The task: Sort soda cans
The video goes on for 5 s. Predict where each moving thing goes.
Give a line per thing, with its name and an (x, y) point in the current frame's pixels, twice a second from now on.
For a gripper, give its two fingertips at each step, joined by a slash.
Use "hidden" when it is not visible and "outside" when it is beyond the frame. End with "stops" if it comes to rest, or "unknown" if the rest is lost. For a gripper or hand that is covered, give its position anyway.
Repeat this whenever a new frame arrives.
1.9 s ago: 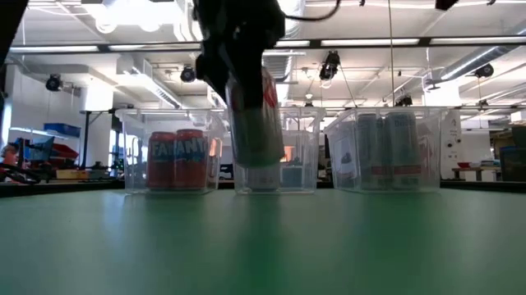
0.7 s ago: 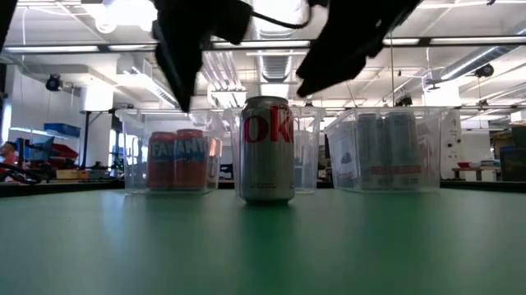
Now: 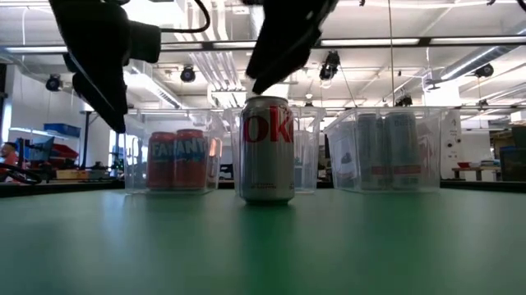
silver Diet Coke can: (267, 151) (267, 151) (270, 151) (264, 61) (290, 84) (291, 125) (296, 154) (298, 157) stops
left gripper: (122, 134)/(118, 129) (123, 137)/(118, 133) (130, 89)/(125, 84) outside outside outside outside outside outside outside outside
right gripper: (255, 93)/(247, 75) (251, 113)/(284, 107) (260, 134)/(281, 123) (257, 38)/(279, 43) (284, 74)/(298, 75) (286, 115)/(299, 115) (286, 143)/(304, 139) (287, 113)/(298, 106) (287, 75)/(287, 62) outside outside

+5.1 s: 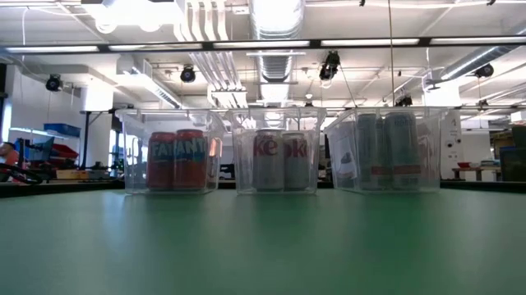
silver Diet Coke can: hidden hidden hidden hidden hidden hidden hidden (330, 15) (281, 50) (298, 91) (299, 138)
right gripper: outside outside outside outside outside outside outside outside (282, 35)/(300, 39) (298, 82)/(302, 80) (297, 124)/(301, 121)

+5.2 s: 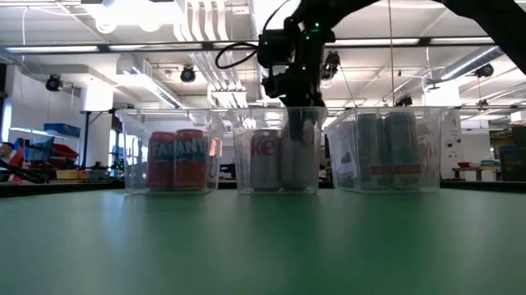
right gripper: (295, 141)/(301, 138) (287, 126)/(297, 124) (280, 132)/(297, 131) (271, 139)/(291, 142) (268, 106)/(283, 111) (257, 32)/(274, 46) outside outside outside outside outside

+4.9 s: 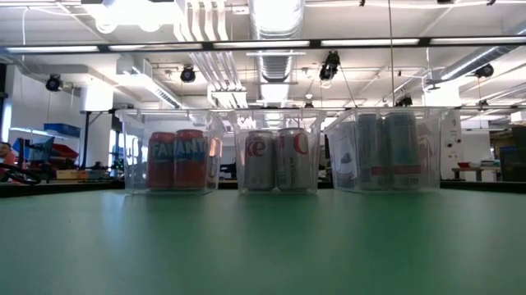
left gripper: outside outside (131, 2)/(78, 0) (123, 18)/(70, 0) (126, 33)/(79, 3) (134, 63)/(92, 16) (136, 70)/(96, 24) (137, 76)/(98, 31) (137, 80)/(99, 36) stops
right gripper: outside (404, 7)/(419, 0) (406, 20)/(414, 4) (419, 11)/(433, 0) (423, 10)/(432, 0) (429, 18)/(438, 8) (438, 48)/(452, 35) (448, 42)/(466, 30) (447, 48)/(468, 39) (447, 45)/(472, 38) (441, 47)/(468, 38)

